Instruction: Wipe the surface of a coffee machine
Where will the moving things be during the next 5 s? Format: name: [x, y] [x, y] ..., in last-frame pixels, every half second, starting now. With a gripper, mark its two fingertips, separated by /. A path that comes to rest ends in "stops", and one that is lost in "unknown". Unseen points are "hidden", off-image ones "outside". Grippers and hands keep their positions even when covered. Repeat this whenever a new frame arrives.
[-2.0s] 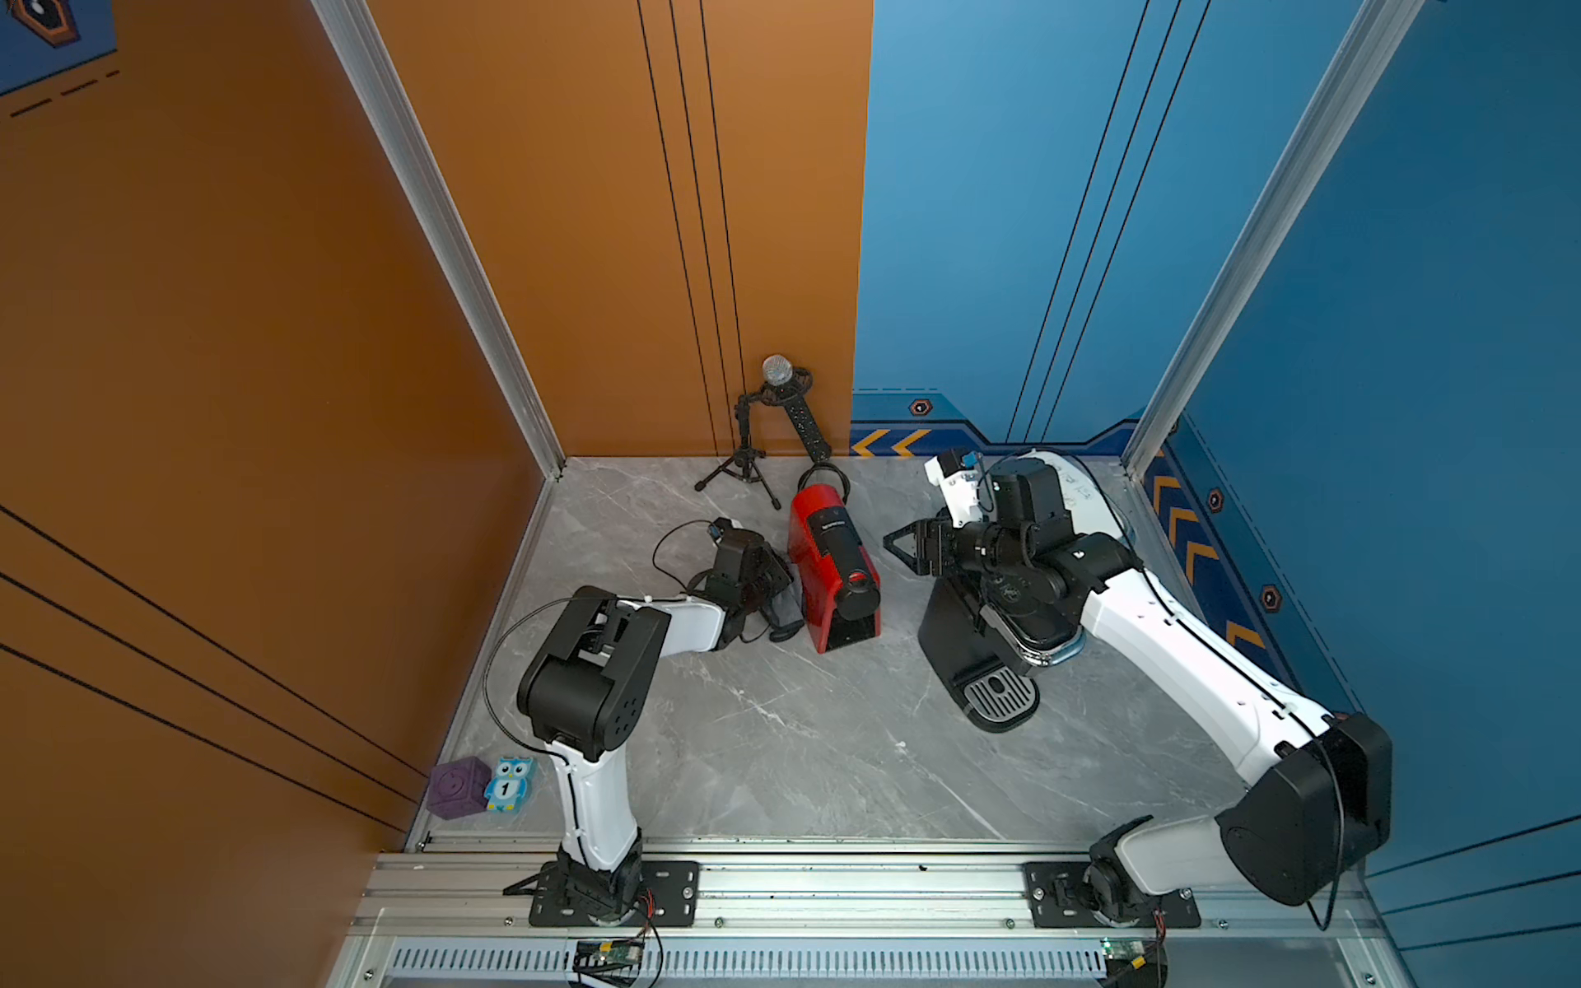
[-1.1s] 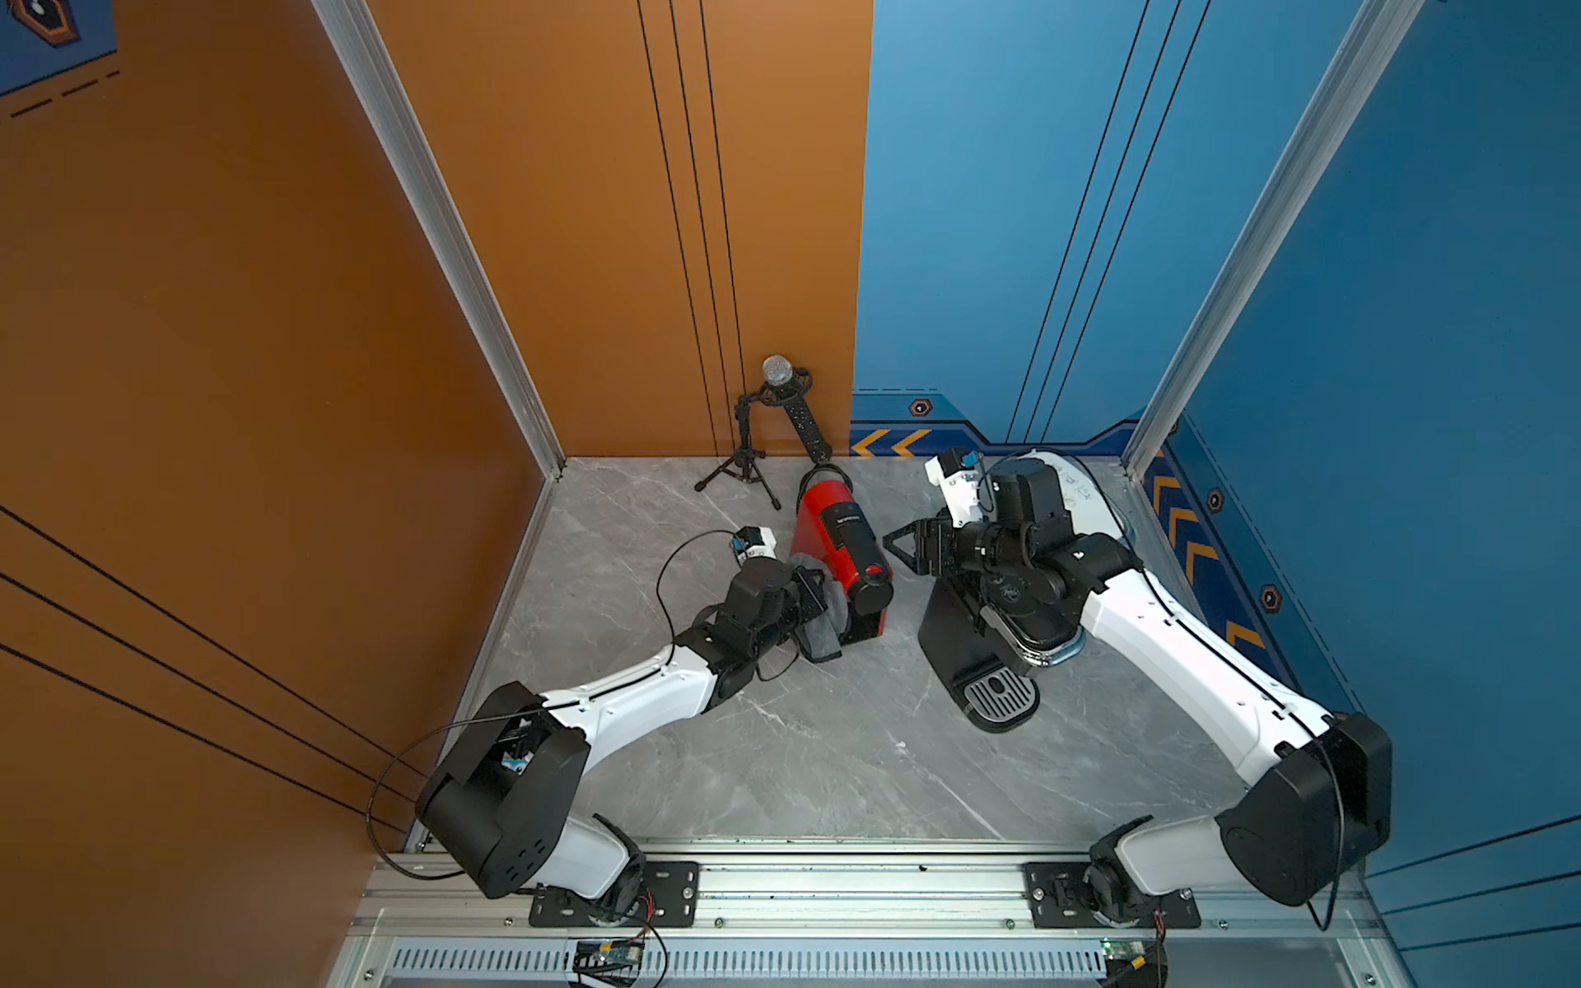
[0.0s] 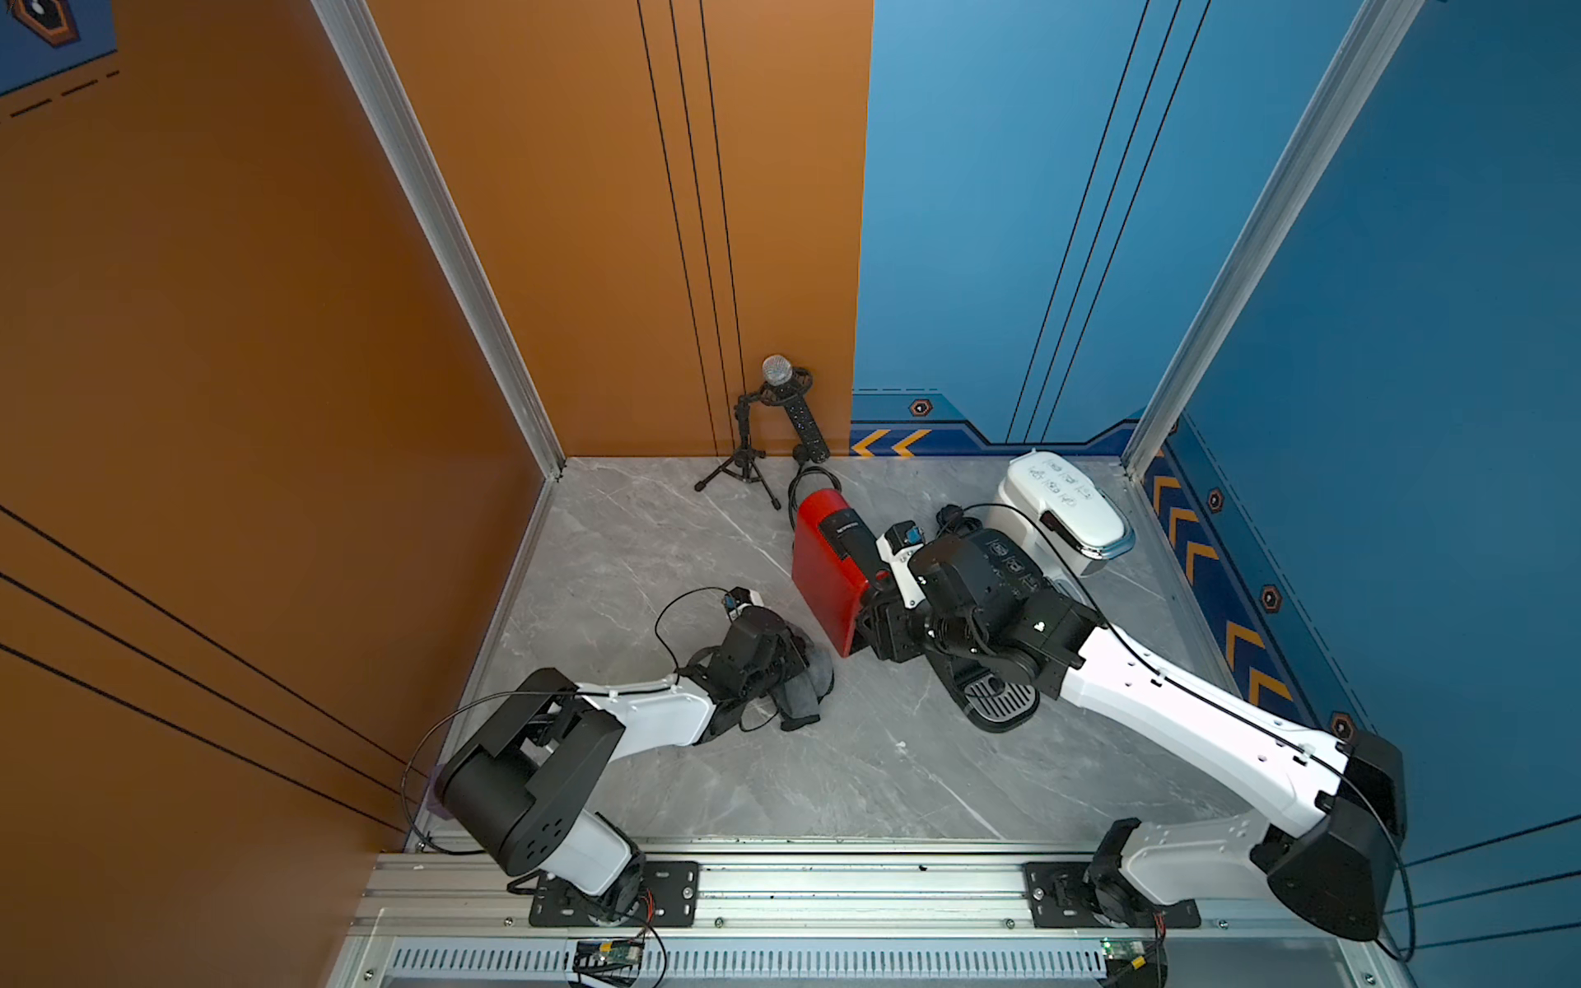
grey cloth: [803, 682] [769, 685] [734, 693] [718, 708] [713, 715] [711, 717] stops
red coffee machine: [845, 566] [845, 566] [843, 564] [841, 560] [837, 559] [834, 562] [831, 558] [822, 542] [797, 526] [763, 514] [758, 515]
robot's left gripper: [797, 646]/[802, 643] [768, 647]/[772, 644] [729, 661]/[734, 658] [711, 679]/[716, 676] [707, 685]/[712, 682] stops
robot's right gripper: [858, 622]/[895, 609] [834, 658]/[868, 651] [826, 634]/[851, 630] [822, 625]/[823, 625] [781, 612]/[782, 612] [820, 636]/[846, 629] [812, 639]/[841, 631] [799, 590]/[808, 589] [772, 571]/[780, 569] [726, 559]/[734, 557] [721, 629]/[752, 618]

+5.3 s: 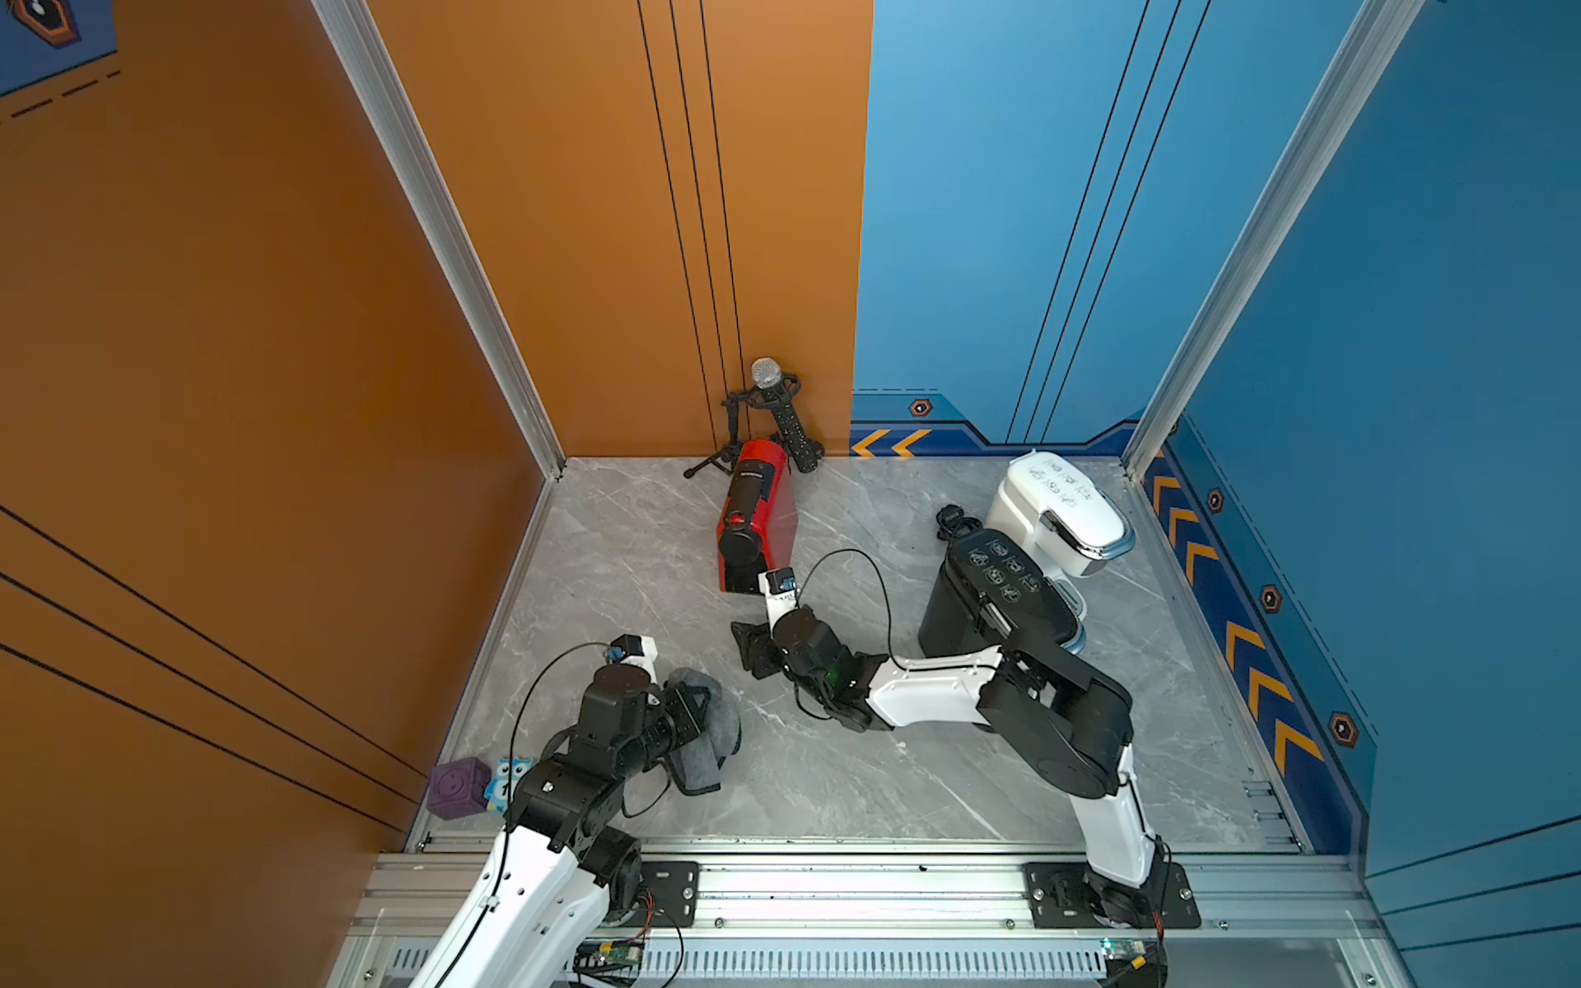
grey cloth: [704, 729] [728, 718] [796, 690] [854, 659] [875, 648] [899, 642] [964, 602] [1047, 608] [1025, 588] [978, 544] [1052, 585]
robot's left gripper: [702, 697]/[708, 694] [728, 686]/[733, 684] [816, 657]/[822, 656] [872, 626]/[877, 624] [882, 626]/[887, 624] [874, 617]/[879, 614] [816, 611]/[838, 593] [837, 633]/[863, 619] [871, 643]/[899, 634] [877, 649]/[905, 641] [925, 651]/[956, 646]
robot's right gripper: [734, 625]/[767, 614] [769, 664]/[805, 643] [822, 708]/[855, 676] [843, 691]/[882, 657] [855, 670]/[895, 635] [865, 654]/[871, 648] [979, 587]/[986, 585] [1057, 626]/[1067, 626] [1006, 589]/[1016, 588] [987, 566]/[996, 565] [1054, 603]/[1064, 604]

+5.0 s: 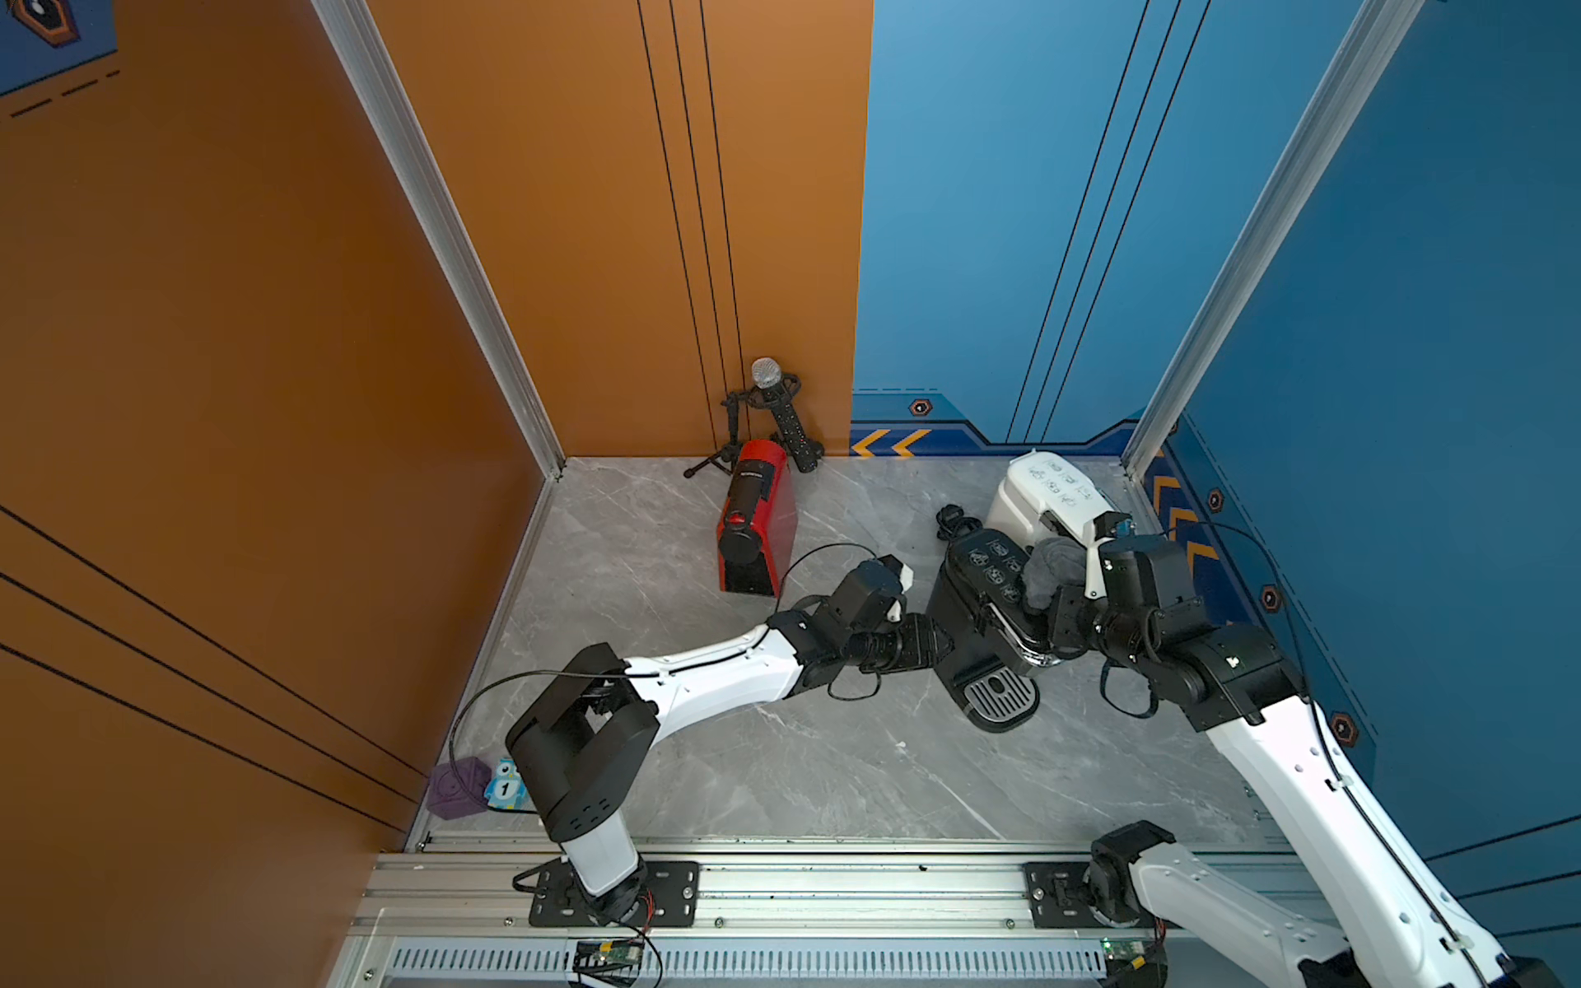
grey cloth: [1052, 585] [1043, 652] [983, 677] [991, 676] [998, 675] [1002, 677] [1001, 682] [998, 636] [995, 557] [991, 507] [989, 504]
black coffee machine: [998, 622] [976, 620] [936, 617] [941, 619] stops
robot's left gripper: [925, 651]/[956, 646] [933, 666]/[965, 662] [882, 640]/[912, 635] [885, 634]/[916, 629] [892, 640]/[922, 637] [898, 645]/[928, 642] [898, 645]/[928, 642] [896, 646]/[927, 643] [890, 649]/[919, 647] [889, 735]/[920, 742] [944, 742]/[987, 775]
robot's right gripper: [1054, 603]/[1064, 604] [1027, 648]/[1035, 650] [965, 678]/[974, 679] [1022, 613]/[1030, 615] [998, 650]/[1005, 653] [994, 639]/[1001, 642] [989, 658]/[997, 661] [993, 648]/[1000, 651] [1007, 526]/[1014, 528] [975, 520]/[982, 522] [975, 519]/[981, 521]

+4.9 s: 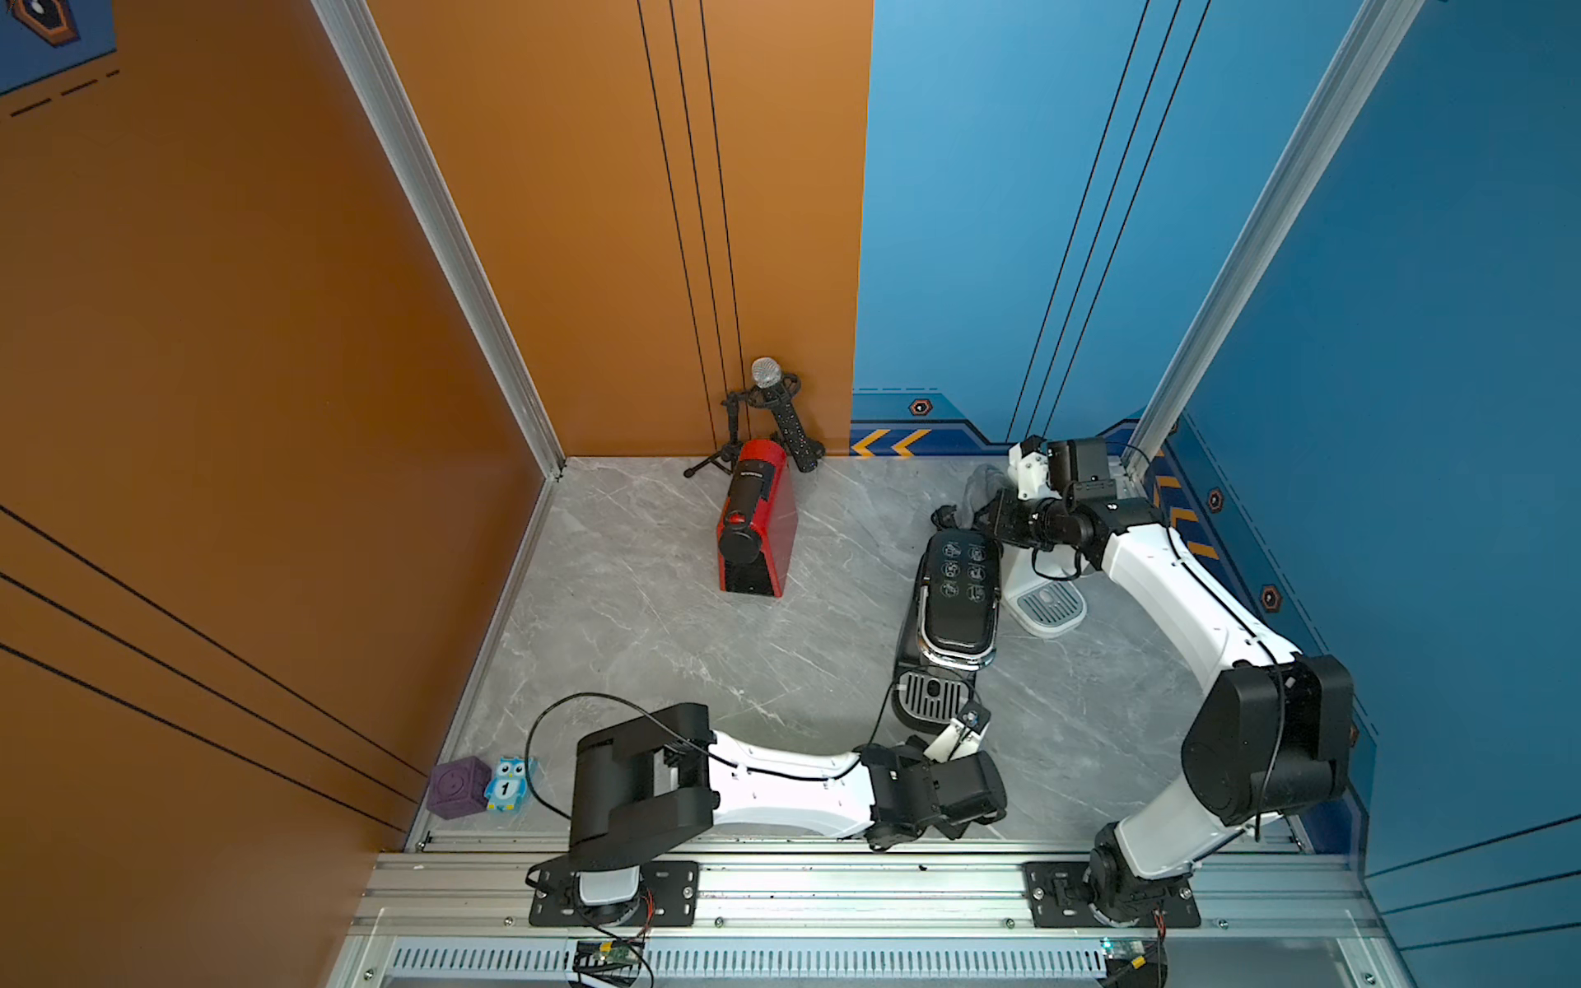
grey cloth: [988, 504] [990, 506] [989, 512] [986, 520] [978, 537] [969, 558] [966, 568] [960, 592] [959, 587] [957, 598] [954, 608]
black coffee machine: [949, 622] [949, 622] [928, 606] [902, 585] [889, 581] [878, 582] stops
robot's left gripper: [932, 756]/[972, 786] [934, 714]/[987, 755] [869, 682]/[924, 702] [793, 663]/[848, 674] [786, 656]/[840, 670] [793, 656]/[848, 672] [793, 658]/[849, 674] [795, 659]/[850, 675] [806, 660]/[861, 681] [817, 699]/[870, 719] [762, 663]/[804, 655]
robot's right gripper: [975, 519]/[982, 521] [978, 521]/[985, 523] [978, 528]/[984, 530] [974, 528]/[980, 531] [956, 570]/[962, 572] [942, 591]/[948, 592] [953, 552]/[959, 553] [941, 607]/[947, 609] [948, 556]/[954, 557] [935, 629]/[941, 631] [940, 603]/[947, 606]

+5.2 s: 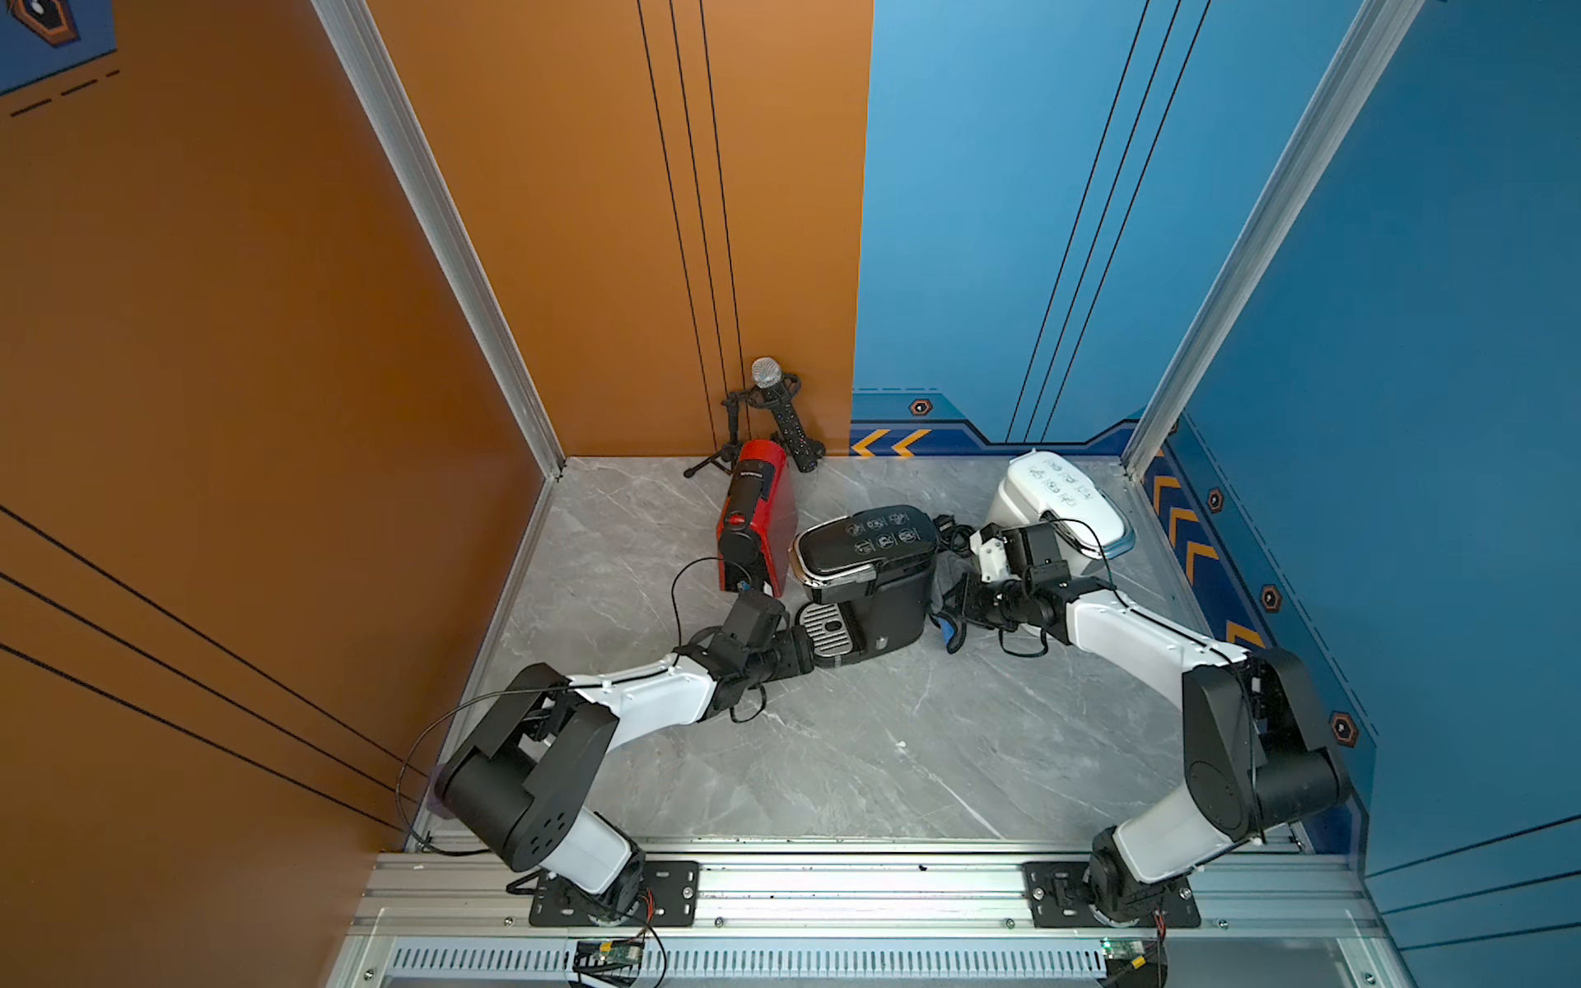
grey cloth: [954, 613] [956, 610] [966, 613] [995, 587] [1025, 561] [1052, 496] [995, 552] [937, 607] [880, 662] [886, 644] [893, 626]
black coffee machine: [867, 583] [872, 576] [887, 583] [918, 593] [949, 603] [966, 608] [969, 608] [972, 608] [976, 608] [984, 606] [993, 604]
robot's left gripper: [771, 653]/[812, 644] [796, 613]/[835, 604] [818, 622]/[858, 618] [895, 688]/[938, 696] [929, 695]/[973, 705] [862, 696]/[908, 704] [818, 697]/[864, 701] [795, 708]/[841, 711] [772, 710]/[818, 710] stops
robot's right gripper: [941, 602]/[947, 605] [945, 599]/[952, 601] [955, 601]/[961, 603] [975, 604]/[982, 607] [1013, 571]/[1020, 573] [1035, 521]/[1045, 522] [923, 574]/[932, 569] [902, 615]/[908, 609] [902, 652]/[908, 646] [919, 575]/[927, 570] [920, 645]/[926, 640]

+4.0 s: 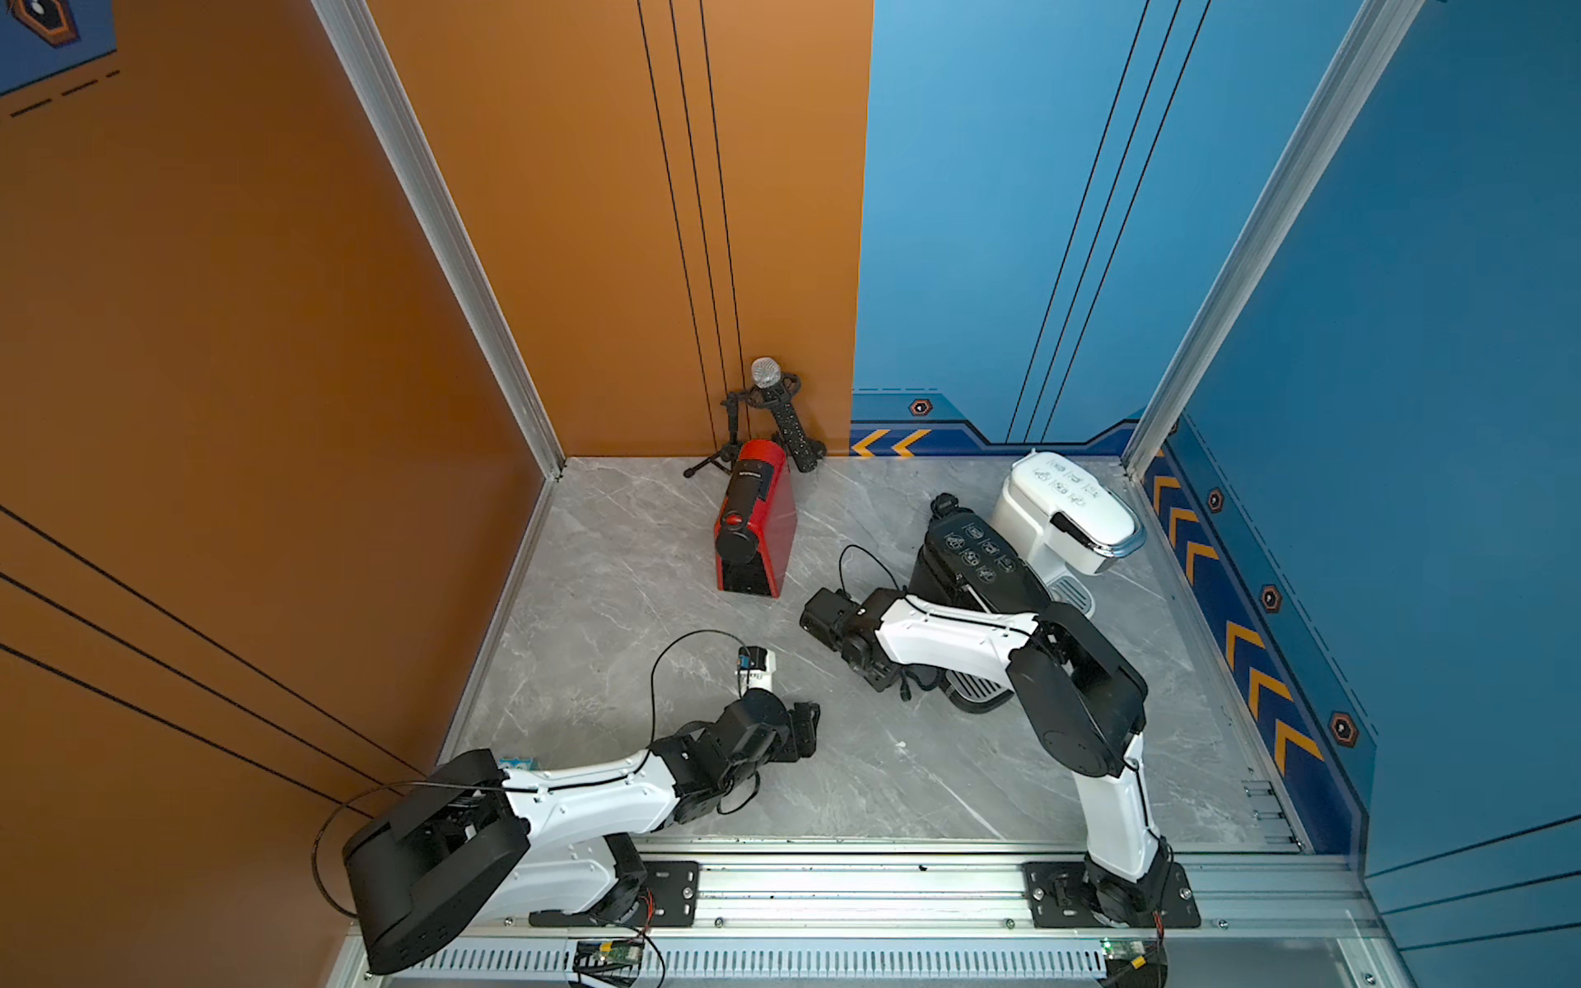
grey cloth: [880, 662] [886, 644] [893, 626] [931, 589] [994, 581] [985, 620] [997, 679] [993, 707] [992, 707] [1040, 709] [1070, 707]
black coffee machine: [976, 608] [984, 606] [993, 604] [998, 603] [998, 603] [1000, 603] stops
robot's left gripper: [772, 710]/[818, 710] [772, 713]/[818, 713] [773, 712]/[818, 712] [773, 708]/[818, 708] [787, 703]/[834, 704] [811, 704]/[857, 709] [822, 702]/[868, 708] stops
robot's right gripper: [902, 652]/[908, 646] [919, 575]/[927, 570] [920, 645]/[926, 640] [935, 561]/[943, 556] [1019, 615]/[1030, 612] [989, 627]/[999, 626] [996, 698]/[1006, 696] [993, 711]/[1002, 713] [972, 708]/[981, 709] [1051, 713]/[1060, 717] [1054, 721]/[1060, 728]

